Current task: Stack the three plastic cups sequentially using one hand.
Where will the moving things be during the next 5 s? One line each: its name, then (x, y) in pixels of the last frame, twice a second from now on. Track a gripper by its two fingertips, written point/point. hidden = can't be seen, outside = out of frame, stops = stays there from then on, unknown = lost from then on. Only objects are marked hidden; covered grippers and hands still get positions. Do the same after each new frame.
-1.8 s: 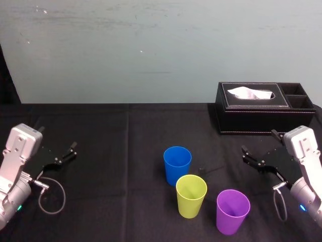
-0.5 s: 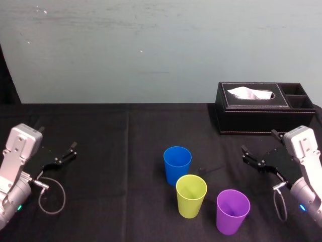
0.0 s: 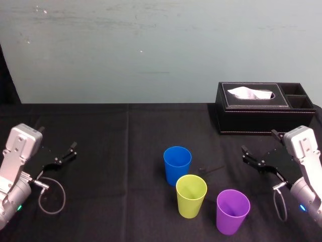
robot's right gripper: (244, 146)/(271, 132) (244, 146)/(272, 132) (244, 146)/(272, 132) (242, 145)/(270, 130) (256, 151)/(285, 136) (264, 189)/(288, 168) (265, 233)/(285, 209) (248, 237)/(268, 212) (237, 234)/(257, 210) (229, 227)/(249, 205) (221, 227)/(241, 205)

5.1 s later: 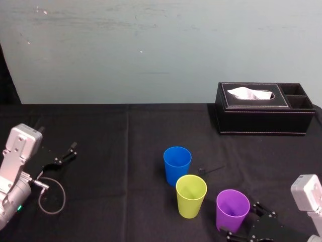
purple plastic cup: (232, 212) (229, 211) (230, 211) (230, 210) (229, 210) (230, 209) (232, 201) (230, 178) (210, 158) (189, 139) (183, 138)
robot's right gripper: (220, 227)/(241, 205) (214, 227)/(235, 205) (217, 220)/(239, 200) (217, 216)/(239, 197) (213, 215)/(234, 196) (214, 214)/(232, 198) (216, 207)/(232, 193) (219, 178)/(235, 163) (196, 148)/(212, 132) (173, 140)/(189, 126) (169, 142)/(185, 130)

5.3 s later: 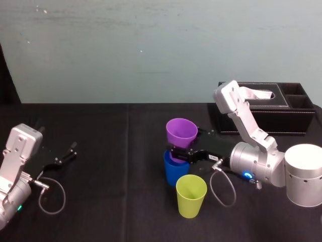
purple plastic cup: (181, 140) (179, 141) (178, 142) (178, 144) (178, 152) (178, 160) (177, 163) stops
robot's right gripper: (168, 144)/(183, 132) (166, 145)/(181, 133) (165, 146)/(180, 134) (165, 147)/(180, 134) (162, 149)/(183, 132) (165, 140)/(187, 122) (183, 152)/(206, 133) (202, 194)/(226, 173) (208, 223)/(233, 204) (194, 222)/(219, 206) (184, 214)/(209, 197)

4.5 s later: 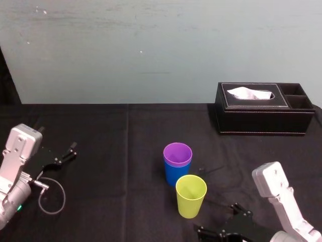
lime green plastic cup: (191, 196) (191, 196) (191, 196) (191, 196) (191, 196) (191, 196) (191, 195) (191, 195) (192, 188) (193, 170) (194, 153)
robot's right gripper: (194, 222)/(219, 206) (184, 214)/(209, 197) (181, 214)/(207, 197) (180, 210)/(205, 194) (176, 207)/(202, 191) (177, 206)/(203, 190) (176, 202)/(201, 187) (175, 202)/(201, 187) (178, 200)/(197, 188) (183, 191)/(202, 179) (185, 161)/(204, 148)

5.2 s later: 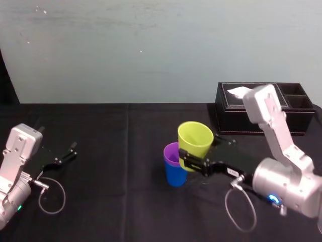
lime green plastic cup: (194, 146) (187, 139) (181, 133) (179, 134) (179, 137) (179, 140) (177, 143) (177, 149) (177, 155) (178, 159) (178, 159)
robot's right gripper: (180, 150)/(199, 138) (172, 134)/(191, 123) (168, 137)/(186, 126) (167, 138)/(185, 127) (167, 140)/(184, 130) (167, 143)/(185, 133) (166, 148)/(183, 137) (167, 149)/(184, 139) (165, 150)/(186, 138) (166, 143)/(190, 128) (196, 127)/(224, 118)

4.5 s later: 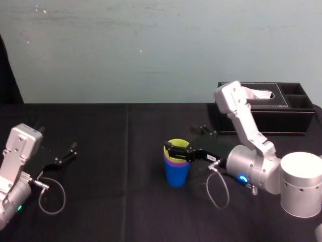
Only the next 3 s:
robot's right gripper: (166, 143)/(190, 128) (196, 127)/(224, 118) (224, 151)/(254, 148) stops

